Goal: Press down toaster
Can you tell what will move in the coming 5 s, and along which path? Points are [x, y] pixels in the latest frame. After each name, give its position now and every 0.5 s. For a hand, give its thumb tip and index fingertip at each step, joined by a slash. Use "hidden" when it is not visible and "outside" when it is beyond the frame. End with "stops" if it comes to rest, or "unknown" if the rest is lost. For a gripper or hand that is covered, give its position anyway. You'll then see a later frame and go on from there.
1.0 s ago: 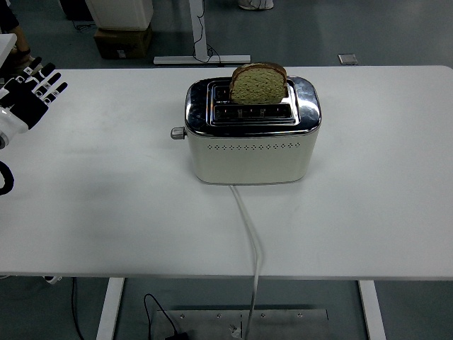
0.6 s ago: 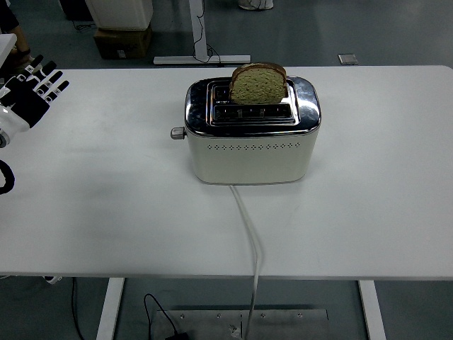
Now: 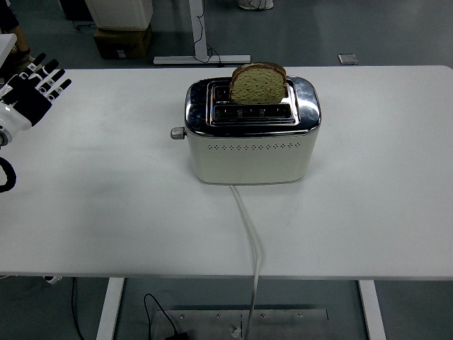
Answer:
black and white robot hand: [39, 79]/[44, 55] [42, 74]/[49, 48] [31, 51]/[40, 19] [89, 52]/[83, 10] [144, 118]/[151, 63] [155, 147]/[173, 88] [139, 170]/[160, 112] [137, 178]/[160, 122] [143, 177]/[165, 123] [153, 181]/[174, 128] [154, 186]/[175, 133]

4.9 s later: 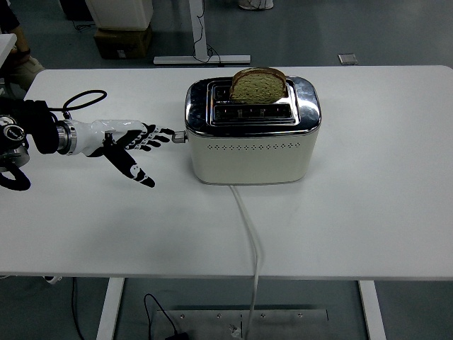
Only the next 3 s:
slice of bread: [258, 96] [258, 101] [258, 105] [258, 106] [258, 97] [258, 91] [258, 91]
black and white robot hand: [154, 186]/[174, 132] [157, 188]/[176, 136] [161, 193]/[179, 142] [160, 197]/[178, 147] [147, 199]/[164, 150] [131, 133]/[144, 78] outside

